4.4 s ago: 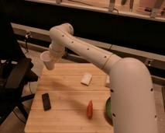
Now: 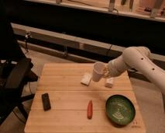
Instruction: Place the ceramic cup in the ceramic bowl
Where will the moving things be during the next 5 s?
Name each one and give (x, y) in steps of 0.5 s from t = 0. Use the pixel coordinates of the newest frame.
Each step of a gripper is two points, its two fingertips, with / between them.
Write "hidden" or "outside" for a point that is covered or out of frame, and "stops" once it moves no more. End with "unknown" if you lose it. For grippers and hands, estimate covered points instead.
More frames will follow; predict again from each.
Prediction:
white ceramic cup: (98, 71) (103, 74) (106, 76) (107, 78) (109, 79) (111, 81) (113, 82) (114, 84) (116, 86) (118, 87) (120, 89)
green ceramic bowl: (120, 110) (120, 110) (121, 110) (121, 111) (121, 111) (121, 112) (121, 112) (121, 113) (122, 113) stops
robot's right gripper: (104, 77)/(103, 76) (108, 79)/(108, 78) (111, 83)/(111, 81) (115, 86)/(115, 85) (118, 88)/(118, 86) (119, 89)/(119, 88) (120, 90)/(120, 89) (122, 92)/(121, 91) (123, 94)/(122, 93) (123, 96)/(123, 95) (126, 94)/(126, 93)

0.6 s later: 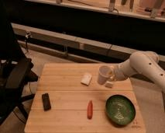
white ceramic cup: (104, 75) (106, 76) (108, 78) (109, 80) (111, 81) (113, 83) (115, 84) (116, 86) (118, 88) (120, 89) (122, 91)
green ceramic bowl: (120, 110) (121, 110) (121, 111) (121, 111) (121, 112) (121, 112) (121, 113) (122, 113) (122, 113) stops
robot's right gripper: (109, 80)/(109, 79) (112, 83)/(112, 82) (115, 86)/(115, 85) (118, 88)/(118, 87) (119, 89)/(119, 88) (121, 91)/(120, 89) (122, 92)/(121, 91) (123, 94)/(123, 93) (123, 96)/(123, 95) (127, 94)/(126, 93) (127, 98)/(127, 97)

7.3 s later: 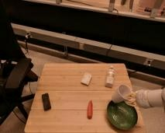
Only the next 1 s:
robot's right gripper: (126, 101)/(126, 100) (127, 102)/(127, 101) (127, 107)/(125, 97)

